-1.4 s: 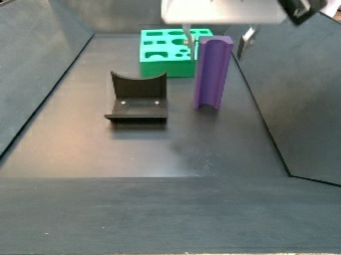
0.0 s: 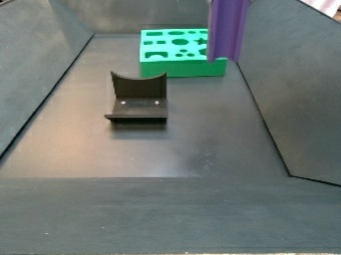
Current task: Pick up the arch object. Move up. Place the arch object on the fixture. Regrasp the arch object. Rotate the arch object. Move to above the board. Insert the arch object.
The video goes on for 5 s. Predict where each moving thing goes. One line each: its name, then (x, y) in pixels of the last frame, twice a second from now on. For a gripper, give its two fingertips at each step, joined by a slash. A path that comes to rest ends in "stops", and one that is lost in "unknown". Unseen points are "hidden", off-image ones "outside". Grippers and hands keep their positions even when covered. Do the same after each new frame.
purple arch block: (228, 27) (231, 15) (222, 5) hidden hidden hidden (177, 6) (165, 14) (158, 20) (155, 24) (156, 27)
gripper: (217, 1)/(239, 0) outside outside outside outside outside outside outside outside/(166, 2) (147, 10)/(162, 12) (148, 11)/(163, 13)

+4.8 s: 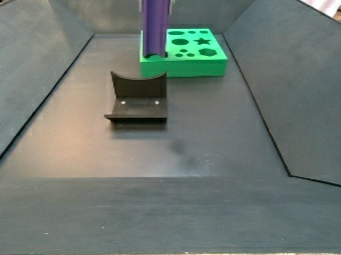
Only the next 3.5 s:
purple arch block: (156, 26) (157, 27) (154, 26) (154, 26) (154, 27) (152, 31) (149, 34) (147, 37)
gripper: (147, 11)/(163, 13) (149, 12)/(164, 13) (146, 11)/(161, 12) (146, 12)/(161, 12) (146, 11)/(161, 12) (149, 12)/(164, 13) (147, 23)/(161, 24) (138, 31)/(151, 33)

